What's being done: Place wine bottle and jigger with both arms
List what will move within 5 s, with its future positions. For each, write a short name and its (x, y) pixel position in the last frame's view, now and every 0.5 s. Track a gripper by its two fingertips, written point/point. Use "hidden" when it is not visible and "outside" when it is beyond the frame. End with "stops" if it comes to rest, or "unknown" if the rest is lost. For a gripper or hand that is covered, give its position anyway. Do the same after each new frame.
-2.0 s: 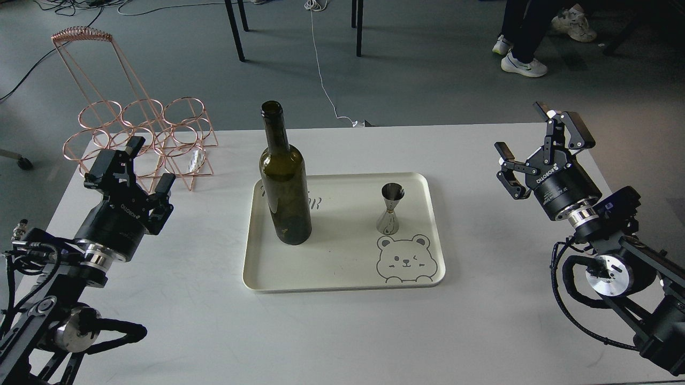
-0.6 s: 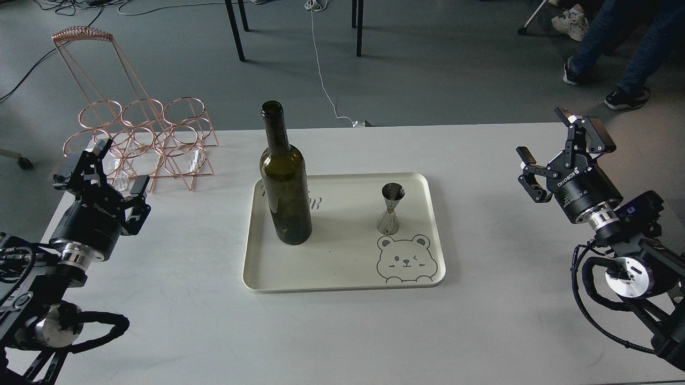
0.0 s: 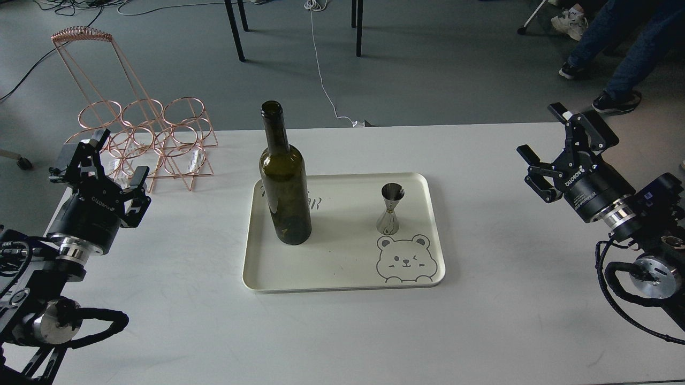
steel jigger: (391, 209) (391, 209) (391, 209) (391, 209) (391, 209) (391, 208) (401, 196) (484, 156) (536, 192) (531, 203) (530, 207)
robot's left gripper: (107, 133)/(146, 167) (108, 124)/(149, 158) (107, 120)/(148, 155) (105, 117)/(147, 152) (95, 112)/(139, 147) (91, 108)/(136, 143) (90, 103)/(135, 138) (91, 101)/(137, 136) stops
robot's right gripper: (556, 105)/(524, 144) (498, 129)/(502, 151) (452, 206)/(479, 185) (412, 221)/(439, 193) (382, 218)/(405, 194) (373, 212)/(380, 204) (383, 190)/(388, 185) (485, 149)/(491, 146) (526, 183)/(534, 181) (520, 196)/(532, 192) (511, 205)/(545, 194)

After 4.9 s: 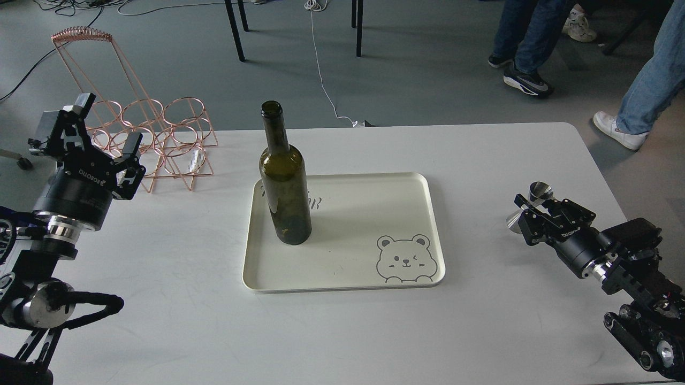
dark green wine bottle: (285, 184) (285, 184) (285, 184) (285, 184) (285, 184) (285, 184) (285, 184) (285, 184) (285, 184) (288, 185) (287, 149)
robot's left gripper: (92, 98)/(139, 133) (92, 95)/(140, 131) (90, 88)/(139, 125) (90, 85)/(139, 122) (90, 77)/(128, 115) (159, 127)/(143, 126) (237, 155)/(207, 122) (275, 159)/(246, 121) (310, 156)/(282, 118) (310, 135)/(306, 131) (310, 107)/(308, 104)
robot's right gripper: (511, 204)/(545, 194) (527, 213)/(563, 201) (609, 178)/(639, 182) outside/(612, 24) (563, 17)/(518, 60) (557, 36)/(514, 77) (556, 40)/(515, 81) (559, 45)/(518, 85) stops

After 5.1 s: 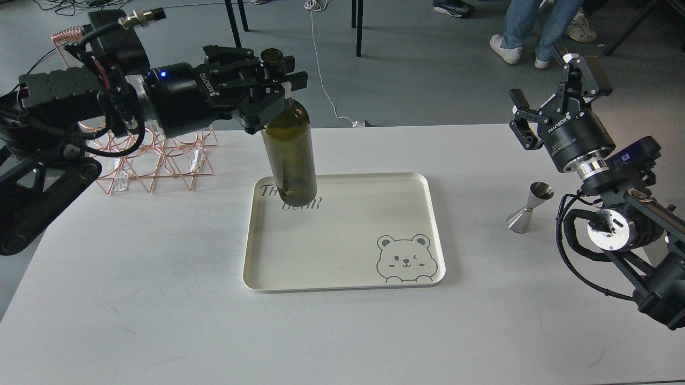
dark green wine bottle: (287, 138) (183, 46) (149, 66) (139, 67) (148, 72) (149, 79) (146, 83) (150, 93) (164, 105) (169, 120) (170, 124)
robot's left gripper: (304, 81)/(302, 78) outside outside outside outside outside (128, 4)/(123, 3) (139, 19)/(134, 18) (161, 41)/(154, 39) (165, 59)/(158, 57) (165, 68)/(157, 66)
robot's right gripper: (556, 47)/(516, 87) (553, 48)/(514, 88) (544, 54)/(508, 94) stops

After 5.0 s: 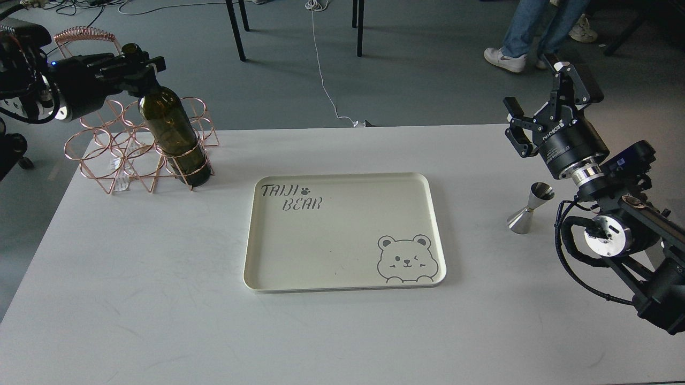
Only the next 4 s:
robot's left gripper: (165, 68)/(157, 66) (171, 73)/(149, 68) (172, 71)/(142, 63) (163, 67)/(151, 64) (164, 63)/(150, 59) (167, 62)/(138, 54) outside outside outside/(183, 8)

